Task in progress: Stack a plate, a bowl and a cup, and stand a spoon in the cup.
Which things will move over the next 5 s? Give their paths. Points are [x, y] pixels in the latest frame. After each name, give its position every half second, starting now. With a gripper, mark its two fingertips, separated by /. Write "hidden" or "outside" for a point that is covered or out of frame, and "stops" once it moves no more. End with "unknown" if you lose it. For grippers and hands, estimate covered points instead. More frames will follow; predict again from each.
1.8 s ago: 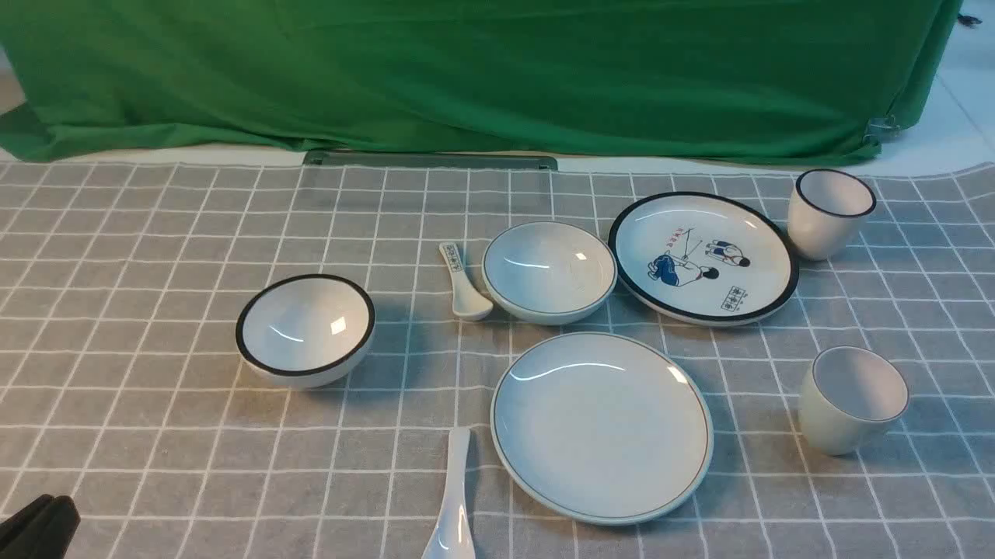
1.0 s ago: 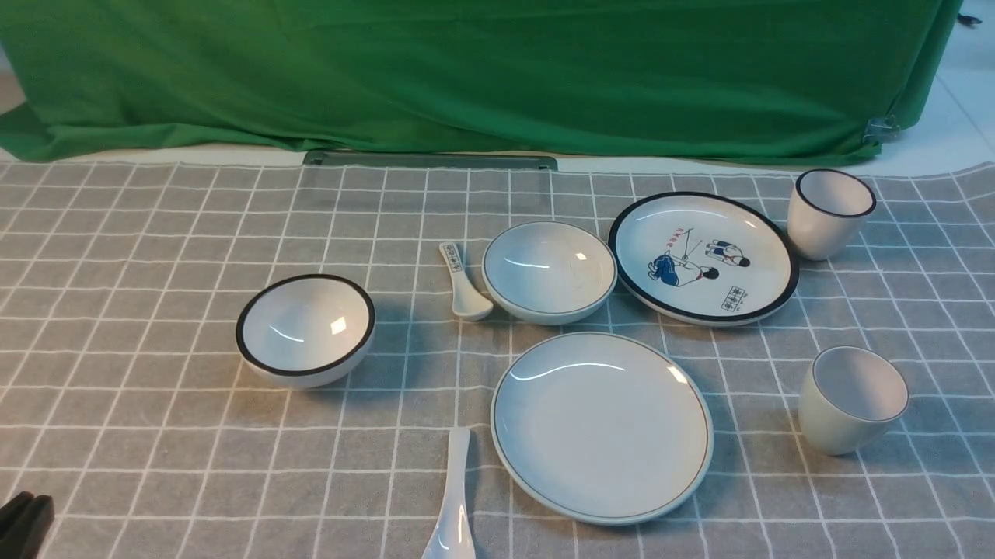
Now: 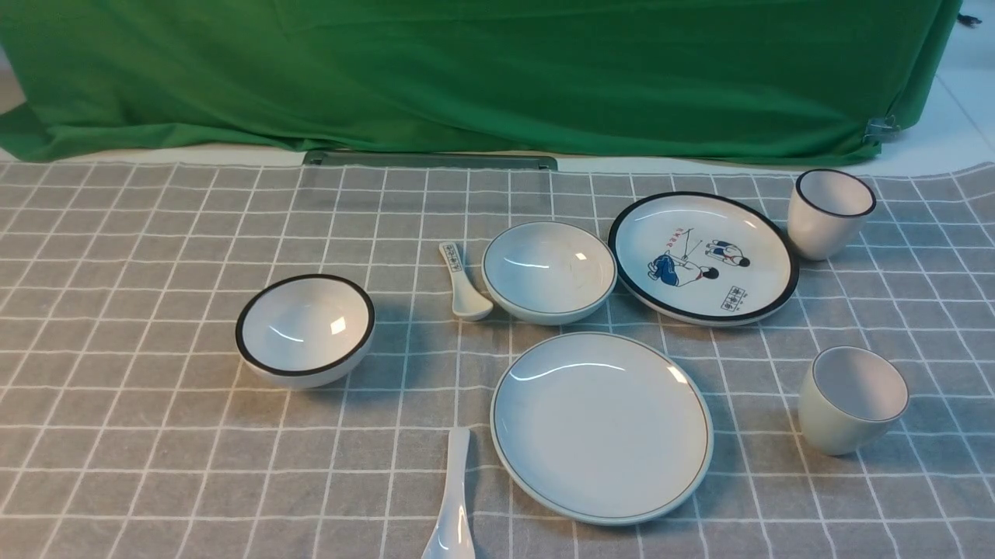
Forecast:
white bowl with thin rim: [549, 273] [549, 273] [549, 273] [549, 273] [549, 273] [556, 271] [591, 258] [609, 335] [610, 394] stops
white cup with thin rim: [852, 399] [852, 399] [852, 399] [852, 399] [852, 399] [852, 399] [852, 399] [852, 399] [852, 399] [821, 384] [768, 358]
robot's left gripper: outside outside [278, 244]/[279, 244] [462, 191]/[463, 191] [460, 210]/[508, 222] [485, 236]/[501, 240] [475, 148]/[479, 149] [544, 326]/[547, 327] [543, 329]/[558, 335] [484, 255]/[509, 267] [424, 208]/[425, 209]
robot's right gripper: outside outside outside outside outside outside outside outside outside [988, 334]/outside [866, 356]/[921, 357]

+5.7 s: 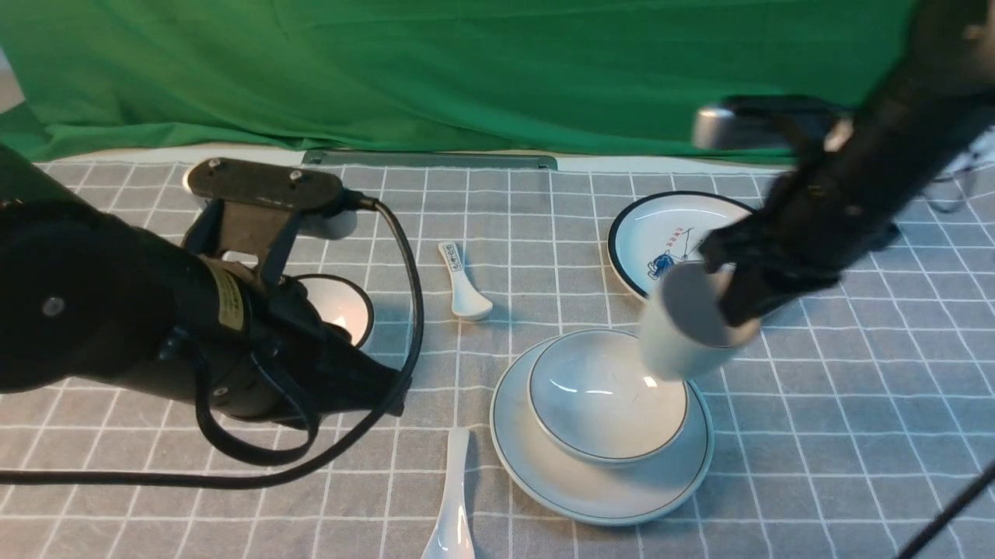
white cup with thin rim: [695, 321] [657, 348] [619, 374] stops
large plain white spoon: [451, 506] [451, 506] [451, 506] [451, 506] [451, 506] [424, 465] [497, 395] [597, 320] [633, 312] [634, 334] [634, 334]
robot's left gripper: [337, 341]/[339, 341] [338, 338]/[339, 338] [353, 324]/[355, 324] [431, 377]/[440, 380] [420, 426]/[478, 441] [436, 396]/[449, 400] [633, 125]/[649, 131] [683, 191]/[697, 199] [676, 252]/[689, 261] [622, 261]/[666, 291] [382, 192]/[383, 192]
robot's right gripper: [717, 289]/[726, 288] [628, 340]/[637, 338] [626, 329]/[664, 318] [889, 112]/[893, 110] outside outside outside outside outside outside outside

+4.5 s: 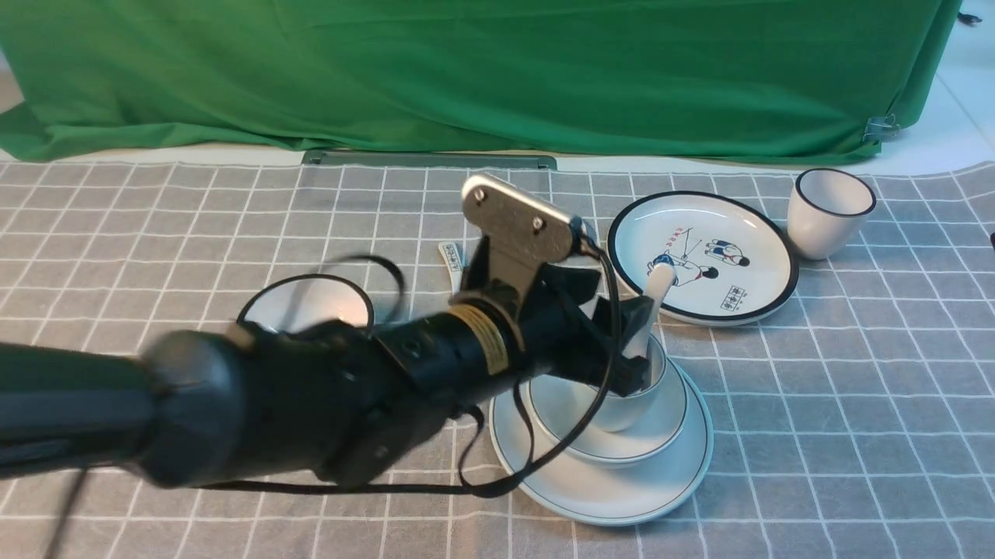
robot's left gripper: [622, 261]/[666, 291] [382, 192]/[383, 192] [201, 341]/[202, 342] [200, 339]/[201, 340] [150, 332]/[152, 333] [0, 471]/[3, 471] [11, 483]/[14, 483] stops

